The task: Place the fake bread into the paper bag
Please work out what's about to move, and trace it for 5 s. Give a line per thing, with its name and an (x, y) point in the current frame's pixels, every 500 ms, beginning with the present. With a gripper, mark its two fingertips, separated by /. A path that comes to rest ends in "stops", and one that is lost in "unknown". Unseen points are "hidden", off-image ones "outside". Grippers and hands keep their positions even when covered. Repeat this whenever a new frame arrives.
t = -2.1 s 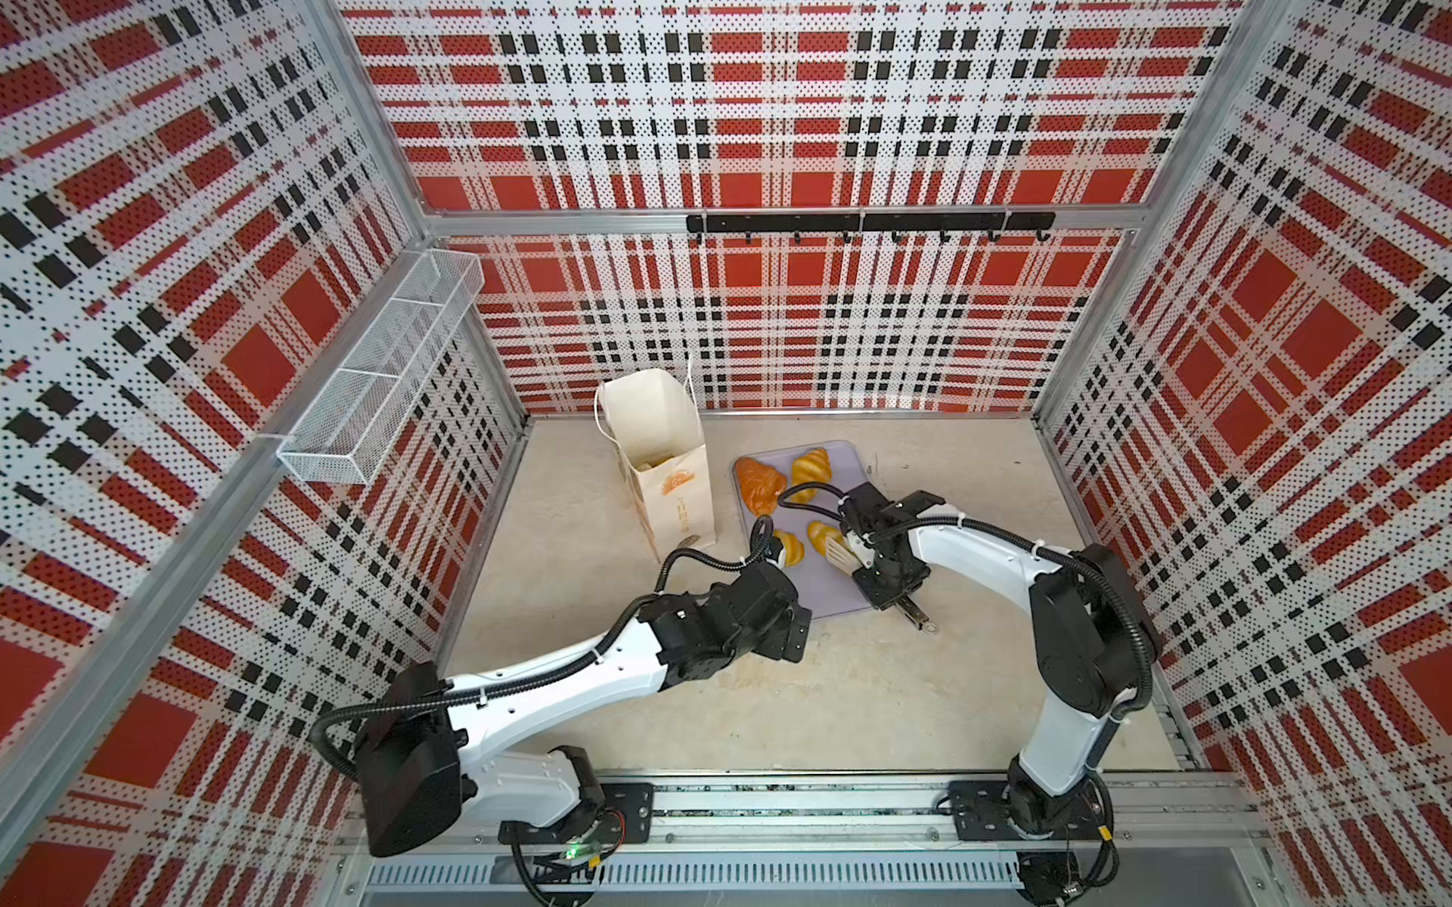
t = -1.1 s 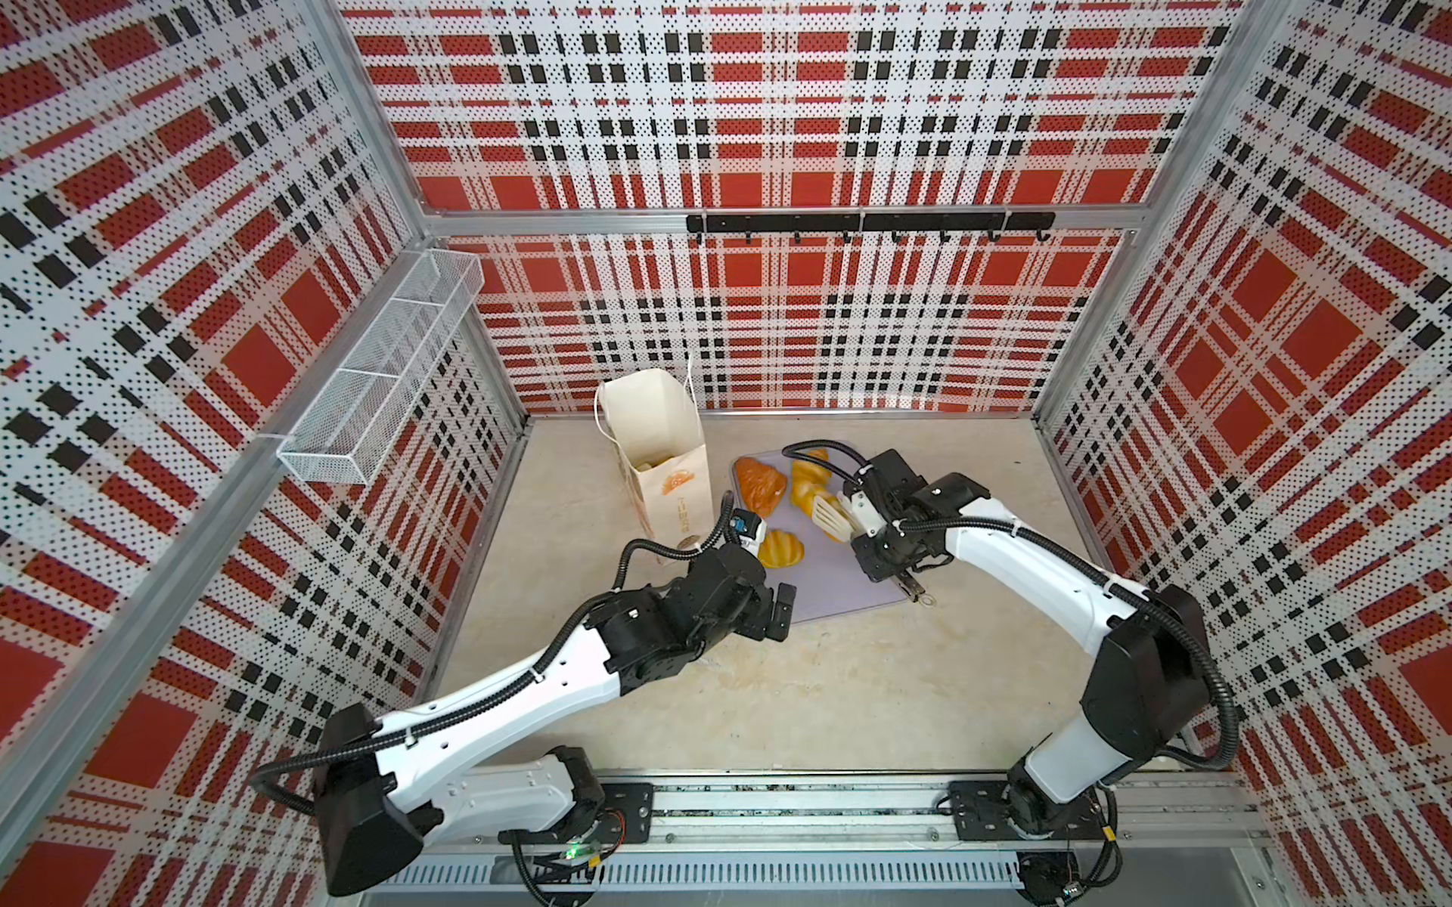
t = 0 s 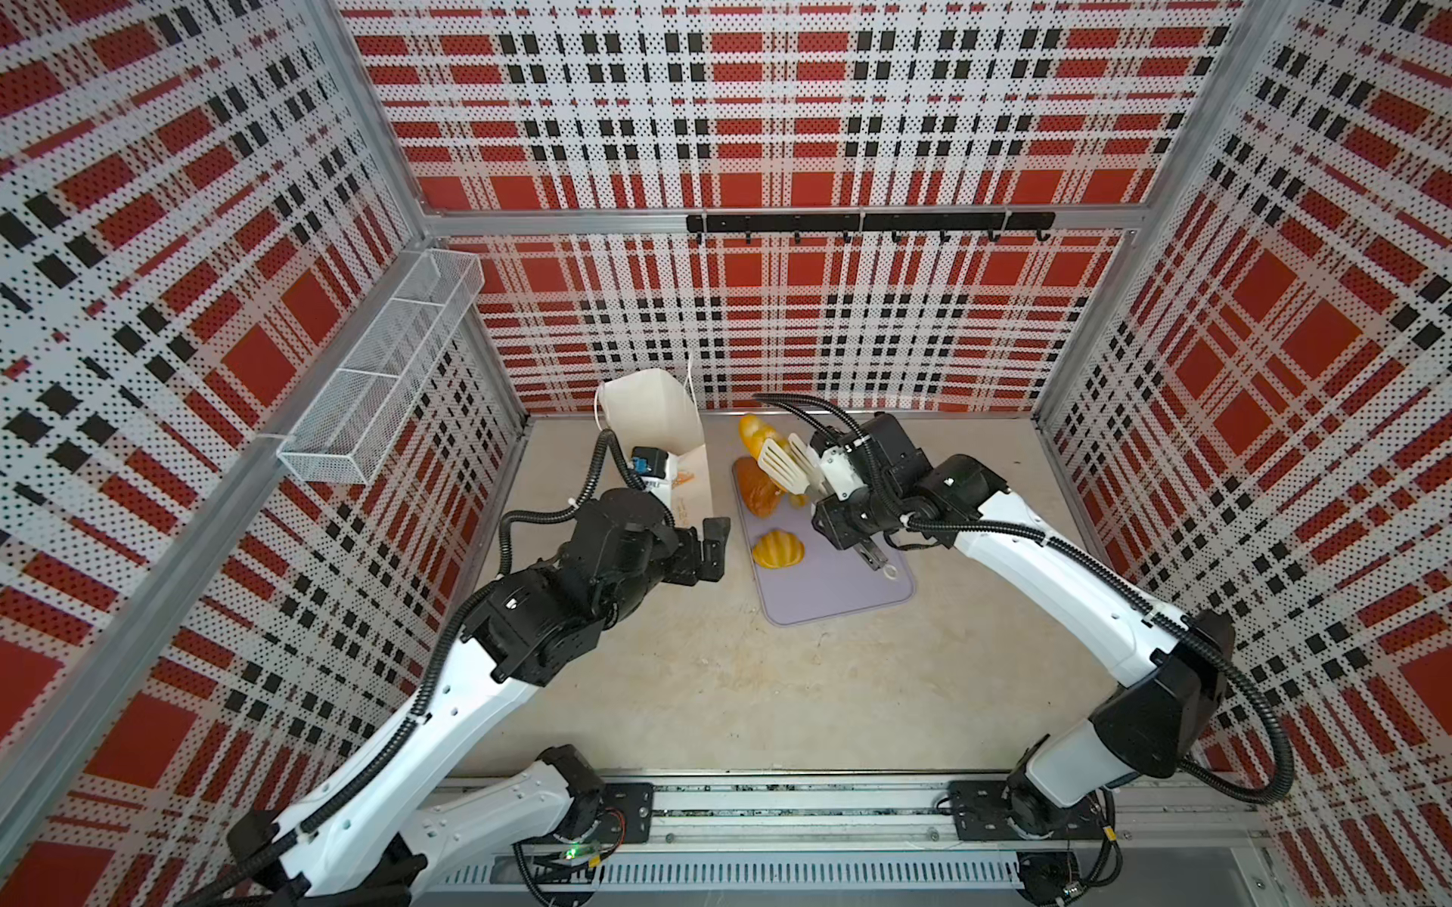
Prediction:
oblong yellow bread roll: (760, 440) (721, 413) (685, 399) (658, 386) (652, 382) (658, 397) hidden hidden hidden hidden hidden
robot's left gripper: (660, 516)/(726, 523) (624, 508)/(691, 509) (586, 508)/(653, 500) (580, 525)/(645, 513) (588, 530)/(651, 517) (588, 534)/(650, 520) (587, 550)/(649, 534) (645, 573)/(706, 573) (673, 581)/(734, 584) (674, 612)/(733, 611) (683, 625)/(740, 624)
robot's right gripper: (814, 525)/(831, 517) (775, 506)/(792, 496) (734, 496)/(751, 487) (712, 478)/(729, 469) (711, 469)/(729, 458) (713, 476)/(735, 463) (717, 473)/(743, 458) (755, 483)/(783, 467) (800, 507)/(829, 494) (830, 546)/(857, 533) (833, 588)/(859, 572)

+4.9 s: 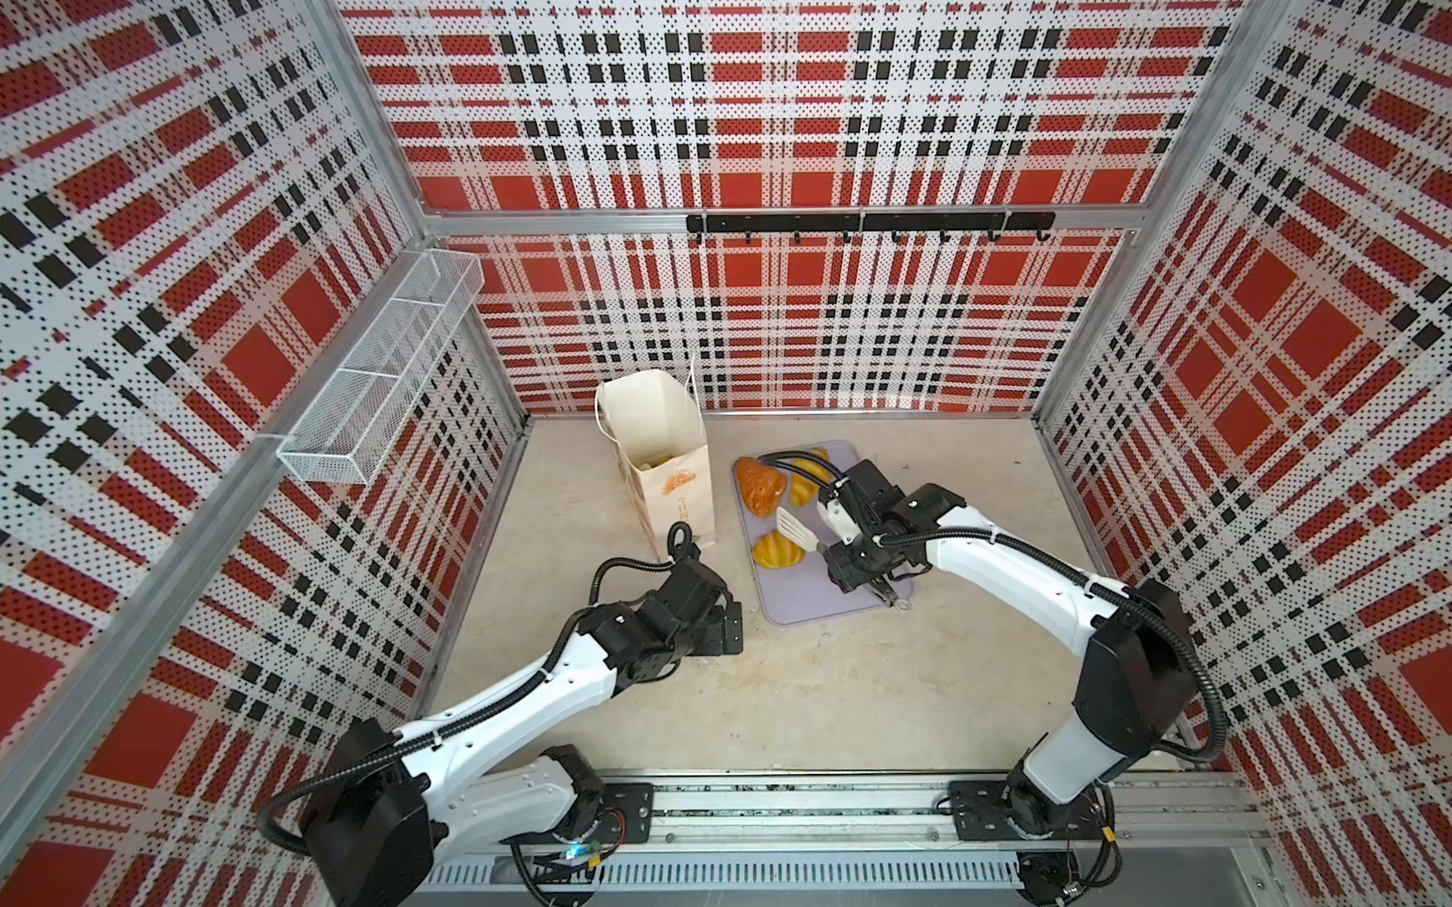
round ridged yellow bun: (778, 549) (778, 549) (778, 549) (780, 549) (805, 546) (815, 545) (809, 547) (802, 551) stops
robot's right gripper: (832, 578)/(858, 564) (843, 603)/(866, 581) (838, 589)/(857, 565) (832, 588)/(844, 572) (861, 589)/(875, 575) (845, 588)/(870, 572) (853, 590)/(878, 568) (849, 602)/(871, 582) (856, 607)/(879, 585) (849, 601)/(871, 580) (839, 596)/(858, 577)

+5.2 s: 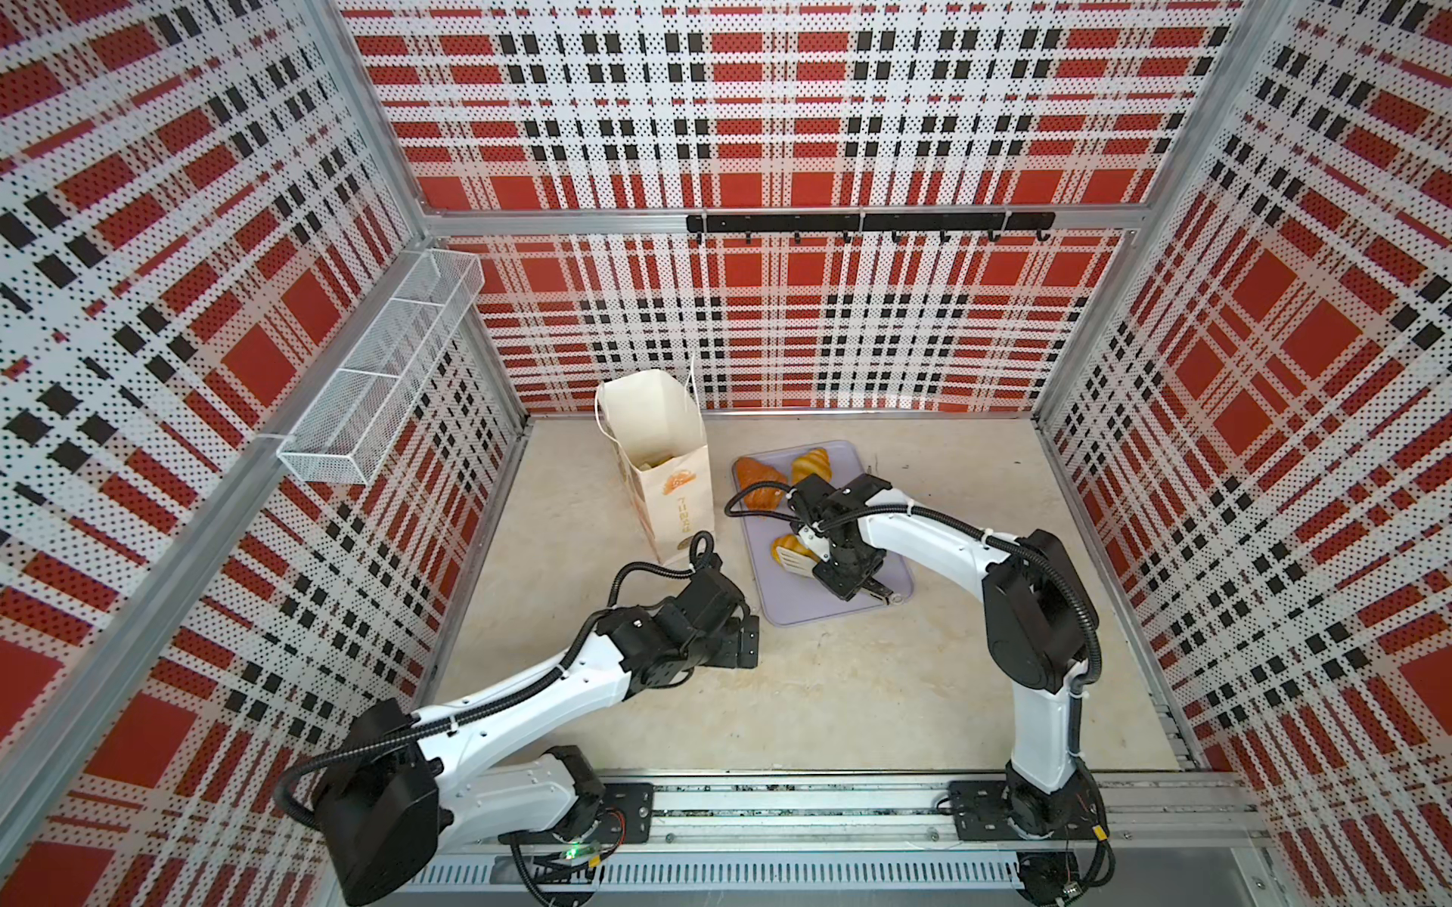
round ridged yellow bun: (794, 551) (792, 549) (785, 537) (766, 520) (750, 497) (736, 473) (714, 447) (688, 421) (672, 406) hidden hidden
robot's left gripper: (700, 633)/(757, 636) (698, 622)/(755, 624) (689, 616)/(747, 619) (678, 600)/(737, 603) (650, 579)/(710, 581) (632, 561)/(694, 564) (627, 557)/(688, 560) (621, 550)/(684, 553) (599, 547)/(663, 545) stops
robot's right gripper: (843, 593)/(858, 578) (842, 590)/(855, 577) (836, 583)/(849, 571) (821, 576)/(835, 563) (799, 561)/(814, 548) (791, 542)/(807, 530) (772, 509)/(789, 496) (739, 482)/(756, 469) (722, 482)/(741, 469) stops

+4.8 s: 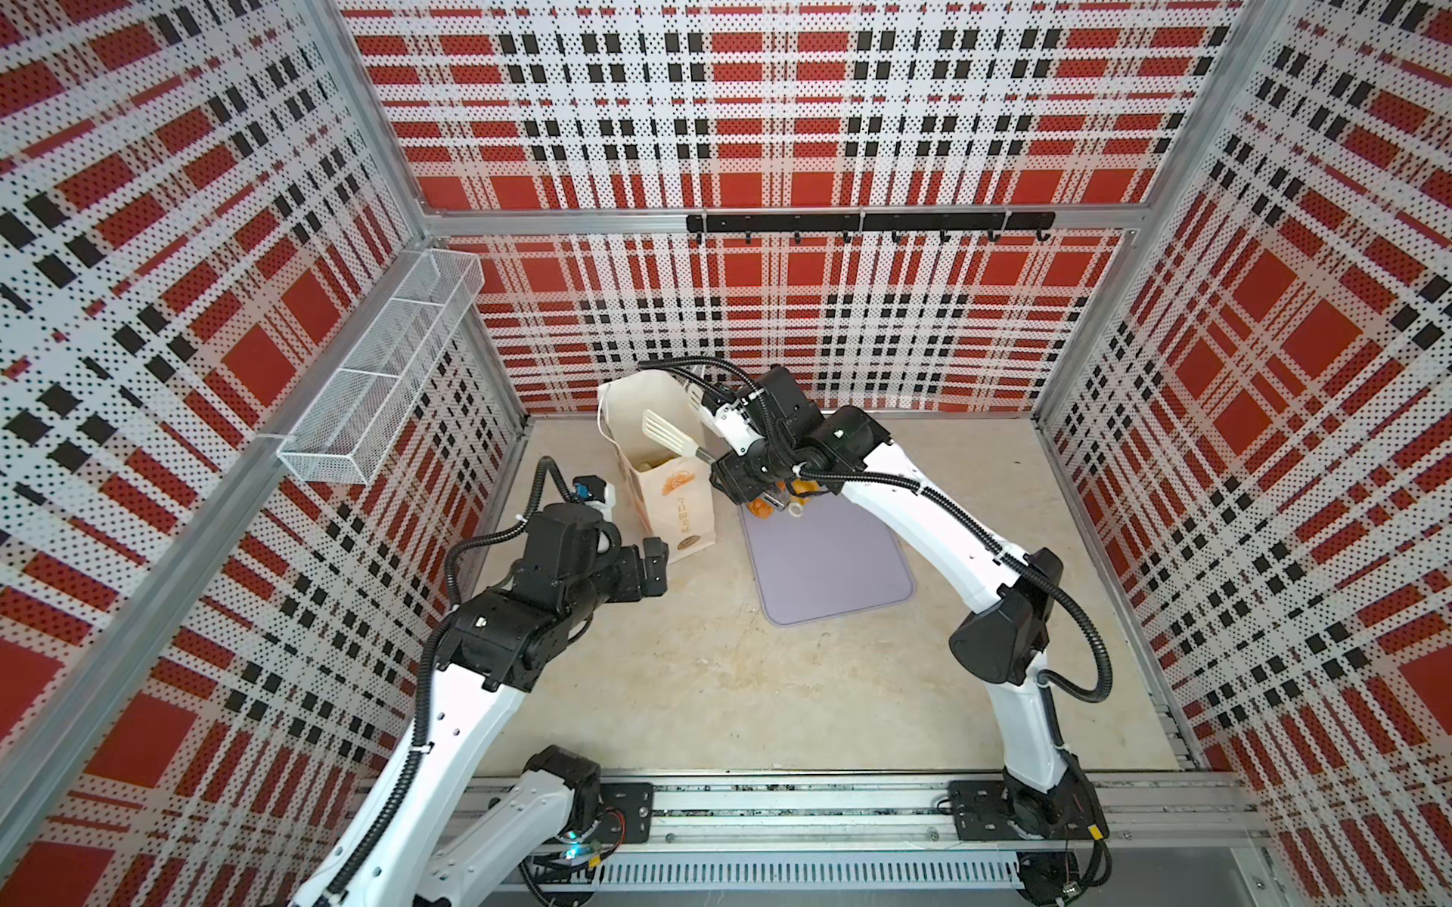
robot's left gripper: (601, 553)/(664, 550) (603, 560)/(665, 555) (642, 553)/(704, 555) (668, 536)/(729, 539) (702, 525)/(763, 529) (725, 544)/(782, 556) (737, 565)/(790, 586) (736, 575)/(787, 602) stops
robot's right gripper: (713, 482)/(738, 462) (740, 483)/(767, 462) (780, 488)/(809, 469) (824, 494)/(854, 480) (855, 495)/(885, 485) (846, 529)/(874, 524) (817, 545)/(846, 545) (809, 534)/(836, 535) (825, 553)/(850, 551) (842, 552)/(869, 548) (835, 544)/(863, 538)

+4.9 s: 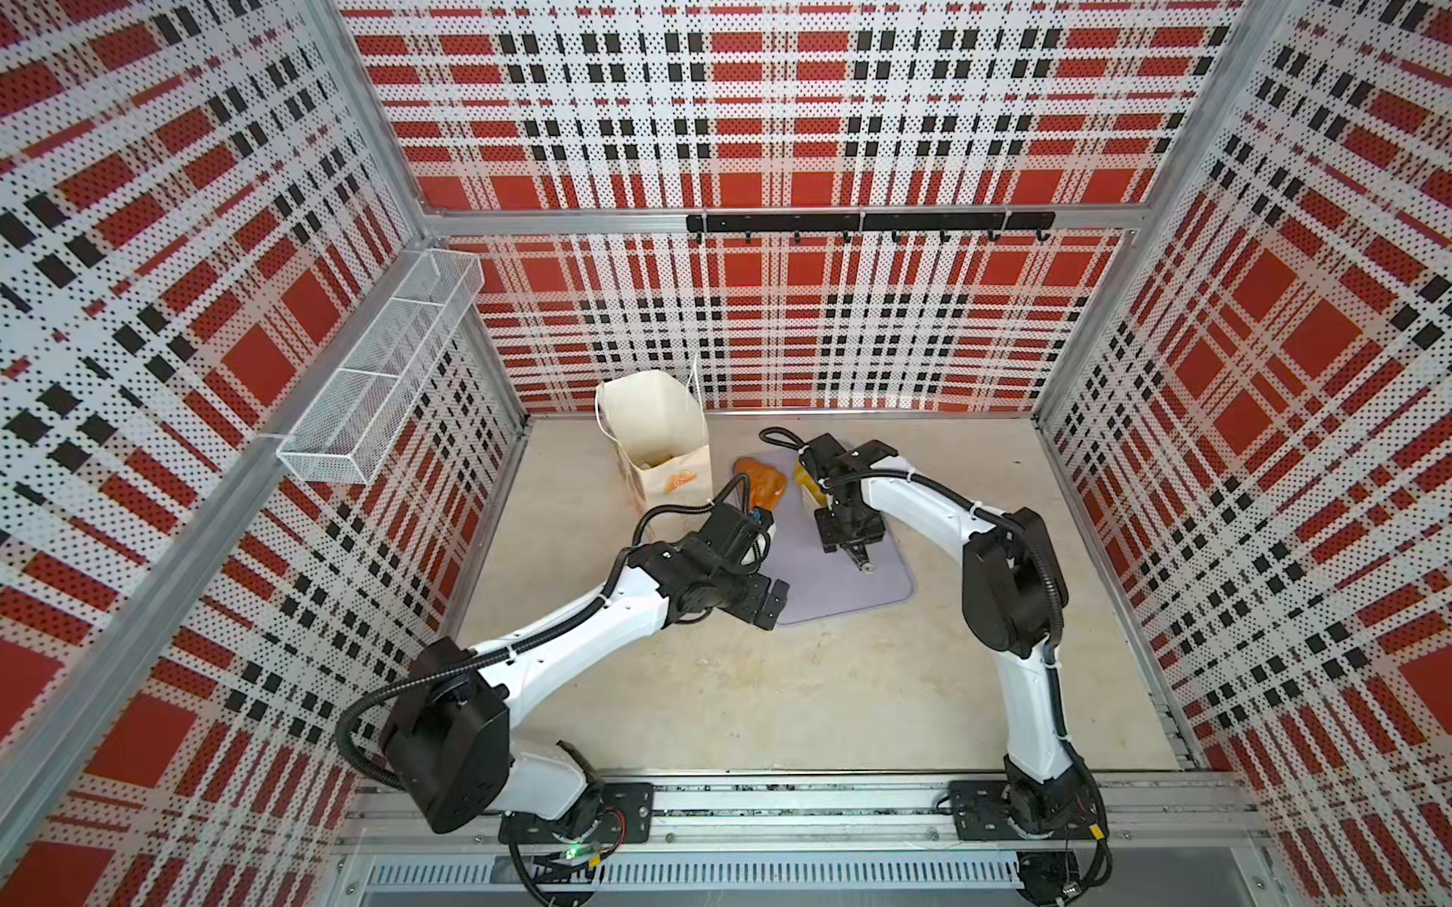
yellow croissant: (810, 478) (812, 469) (810, 470) (815, 473) (819, 475) (807, 471) (788, 463) (757, 435) (728, 395) (674, 374) (653, 382)
robot's left gripper: (733, 579)/(783, 603) (729, 582)/(779, 605) (726, 580)/(777, 604) (723, 570)/(775, 592) (715, 559)/(768, 579) (701, 556)/(756, 577) (677, 547)/(733, 564) (654, 540)/(712, 554) (620, 520)/(681, 531) (596, 515)/(659, 520) (587, 522)/(649, 522)
robot's right gripper: (836, 547)/(863, 541) (830, 528)/(857, 521) (830, 524)/(851, 517) (845, 541)/(861, 535) (853, 544)/(869, 539) (838, 542)/(856, 537) (822, 540)/(841, 534) (790, 526)/(810, 519) (767, 499)/(787, 491) (713, 474)/(734, 465) (695, 477)/(716, 468)

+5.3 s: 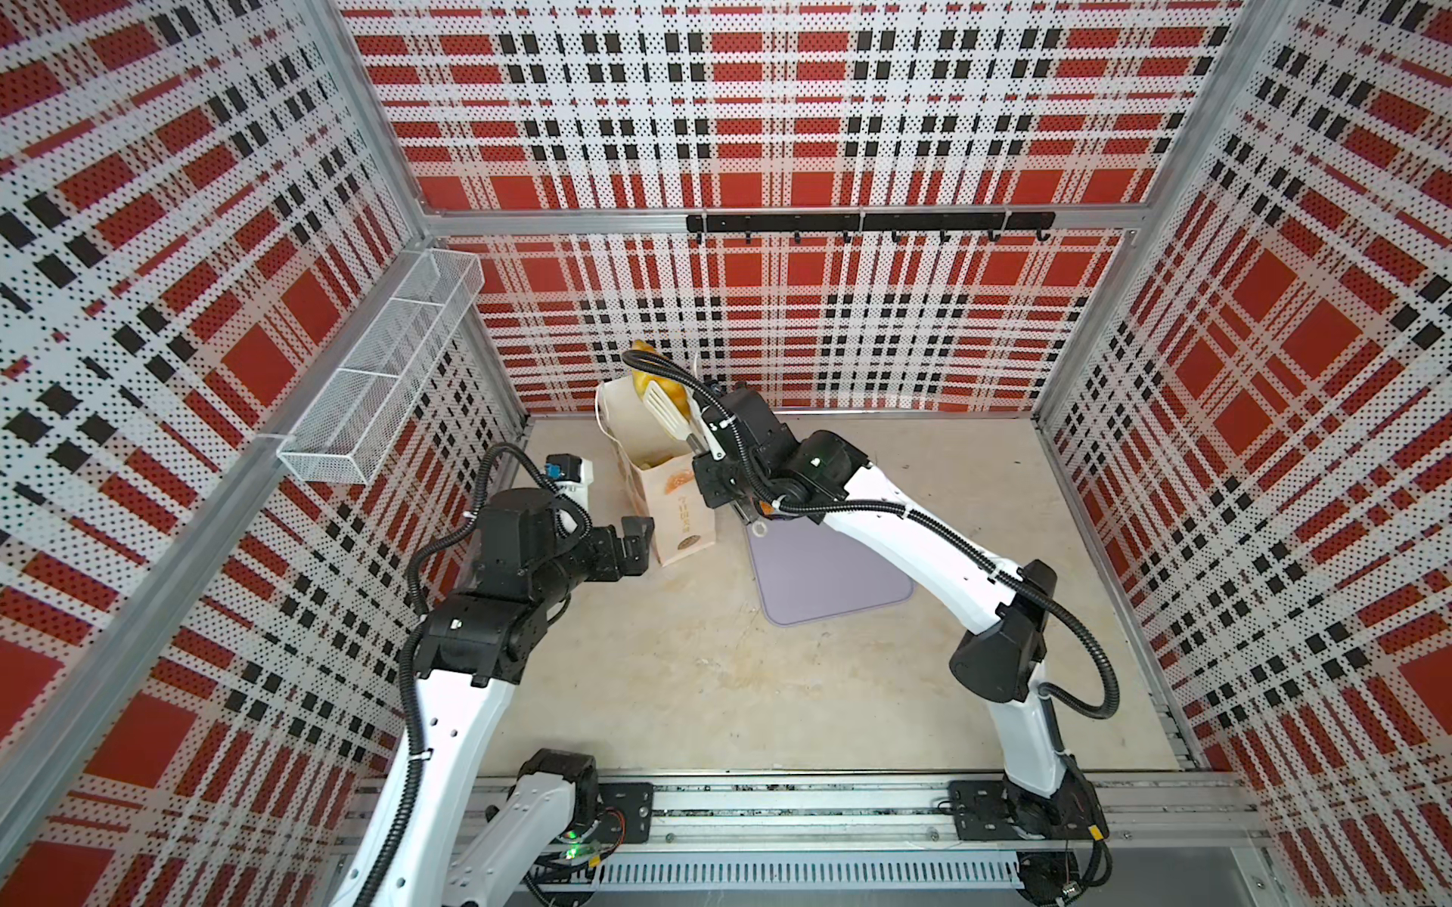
yellow croissant: (658, 381) (664, 398) (646, 456) stops
robot's left gripper: (590, 524)/(651, 524) (604, 529)/(662, 528) (608, 531)/(665, 529) (622, 537)/(681, 538) (614, 566)/(674, 553) (622, 610)/(680, 589) (630, 621)/(689, 602) (629, 619)/(689, 603) (648, 621)/(708, 610) (679, 625)/(739, 620) (693, 628)/(753, 626)
robot's right gripper: (698, 470)/(719, 462) (698, 471)/(725, 460) (703, 469)/(735, 457) (776, 460)/(811, 448) (824, 486)/(856, 478) (802, 530)/(829, 523) (787, 547)/(816, 539) (796, 553)/(818, 547) (839, 562)/(861, 555) (836, 551)/(858, 537) (826, 541)/(848, 525)

